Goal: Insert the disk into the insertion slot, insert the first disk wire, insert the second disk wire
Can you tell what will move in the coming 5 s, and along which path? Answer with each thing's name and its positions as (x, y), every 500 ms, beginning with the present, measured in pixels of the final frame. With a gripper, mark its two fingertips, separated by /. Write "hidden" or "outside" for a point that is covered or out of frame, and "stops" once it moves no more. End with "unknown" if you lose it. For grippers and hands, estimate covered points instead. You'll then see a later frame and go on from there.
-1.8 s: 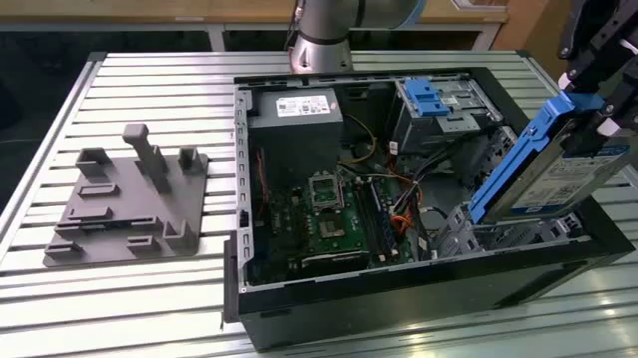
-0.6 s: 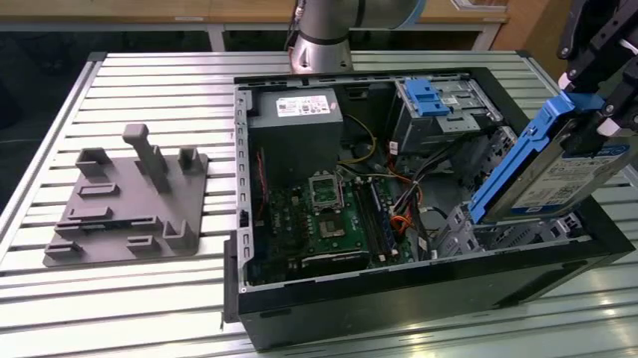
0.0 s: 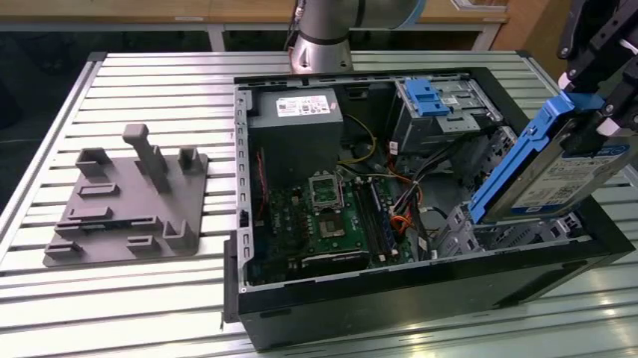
hard disk in blue caddy: (556, 161) (551, 155) (548, 152) (546, 149) (549, 150) (552, 150) (555, 150) (556, 150) (559, 150) (562, 151) (565, 152)
gripper: (555, 120)/(574, 143) (553, 118)/(572, 141) (547, 109)/(564, 132) (547, 108)/(564, 132) (548, 109)/(566, 132) (550, 109)/(569, 133) (551, 109)/(571, 133) (554, 110)/(574, 133) (556, 110)/(576, 133) (565, 111)/(584, 134) (566, 113)/(586, 136)

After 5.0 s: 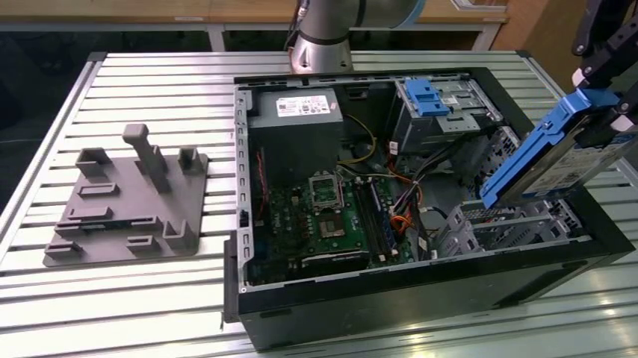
hard disk in blue caddy: (565, 152) (565, 152) (564, 153) (559, 154) (555, 154) (552, 156) (550, 157) (549, 158) stops
gripper: (566, 113)/(586, 136) (566, 113)/(586, 136) (565, 114)/(584, 137) (560, 115)/(578, 137) (554, 117)/(573, 139) (552, 120)/(570, 142) (550, 122)/(568, 144) (549, 123)/(567, 145) (549, 124)/(566, 146) (548, 126)/(565, 148) (546, 128)/(563, 151)

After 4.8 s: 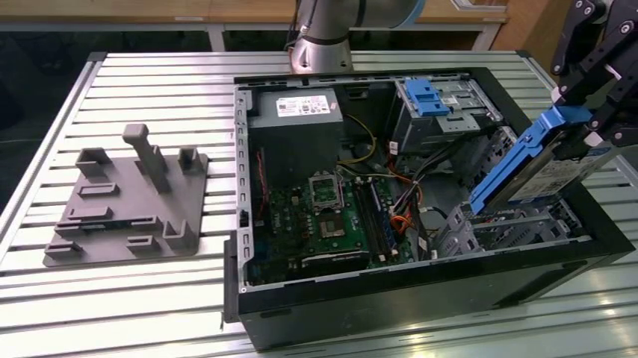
hard disk in blue caddy: (546, 161) (544, 163) (543, 165) (541, 166) (540, 168) (538, 167) (535, 166) (536, 166) (536, 168) stops
gripper: (547, 127)/(564, 150) (545, 130)/(562, 152) (543, 133)/(560, 155) (542, 135)/(558, 157) (540, 137)/(557, 159) (538, 136)/(555, 158) (536, 135)/(552, 157) (537, 136)/(553, 157) (536, 137)/(552, 159) (535, 140)/(550, 161) (533, 142)/(548, 164)

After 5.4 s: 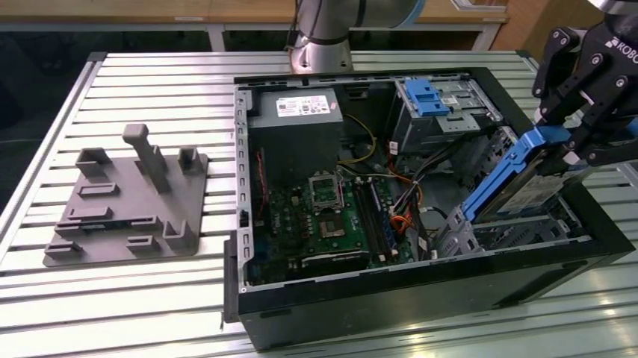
hard disk in blue caddy: (532, 173) (529, 176) (526, 179) (523, 183) (506, 204) (486, 229) stops
gripper: (531, 145)/(546, 166) (528, 148)/(543, 170) (524, 153)/(539, 174) (520, 159)/(534, 180) (516, 164)/(530, 185) (512, 156)/(535, 192) (512, 156)/(535, 192) (512, 156)/(535, 192) (512, 156)/(535, 192) (508, 152)/(531, 186) (499, 138)/(520, 170)

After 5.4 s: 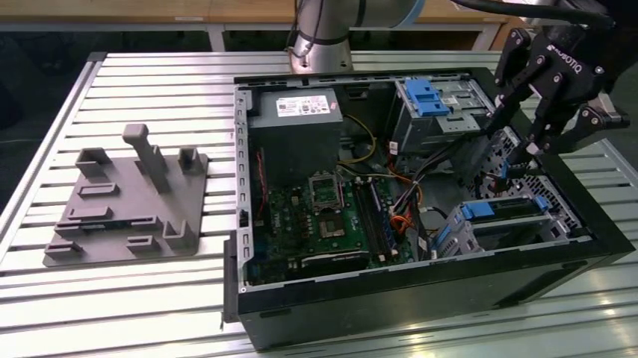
gripper: (494, 130)/(514, 160) (504, 129)/(524, 158) (514, 133)/(536, 162) (521, 143)/(545, 171) (529, 152)/(556, 179) (534, 155)/(561, 181) (530, 149)/(555, 174) (528, 147)/(553, 170) (534, 151)/(561, 173) (531, 155)/(557, 176) (524, 156)/(549, 177)

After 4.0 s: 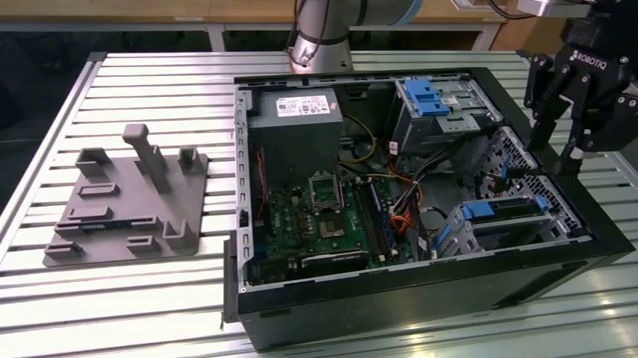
gripper: (534, 151)/(561, 173) (531, 155)/(557, 176) (524, 156)/(549, 177) (517, 154)/(541, 173) (517, 163)/(533, 176) (517, 163)/(530, 174) (515, 163)/(528, 174) (512, 166)/(525, 177) stops

